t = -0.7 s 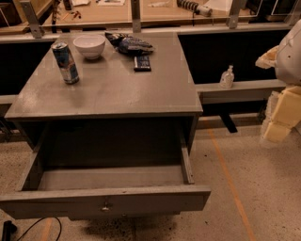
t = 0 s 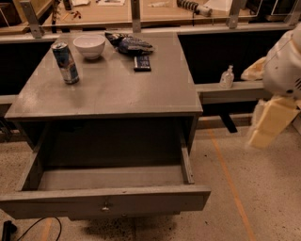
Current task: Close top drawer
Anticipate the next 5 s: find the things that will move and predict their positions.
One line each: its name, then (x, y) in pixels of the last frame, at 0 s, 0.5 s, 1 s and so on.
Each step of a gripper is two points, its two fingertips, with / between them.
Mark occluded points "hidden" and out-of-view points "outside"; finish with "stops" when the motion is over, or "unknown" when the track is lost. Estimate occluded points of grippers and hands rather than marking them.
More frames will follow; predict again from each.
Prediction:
robot gripper with yellow fingers: (254, 148)/(248, 142) (221, 156)/(216, 150) (188, 164)/(185, 158) (163, 172)/(161, 165) (155, 181)/(154, 173) (150, 190)/(150, 181) (149, 196)/(148, 185) (149, 197)/(149, 187) (152, 203)/(153, 193) (158, 210)/(159, 201) (161, 213)/(162, 205)

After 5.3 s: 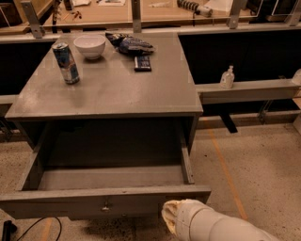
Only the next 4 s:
gray top drawer: (108, 169) (109, 165) (109, 160) (110, 154) (111, 146) (111, 142) (111, 139) stops
robot gripper with yellow fingers: (163, 214)/(165, 206) (162, 204)/(164, 196) (161, 194)/(163, 186) (160, 183)/(161, 175) (158, 169)/(159, 162) (158, 161)/(160, 154) (160, 155)/(162, 149) (162, 160)/(164, 153) (169, 174)/(170, 166)

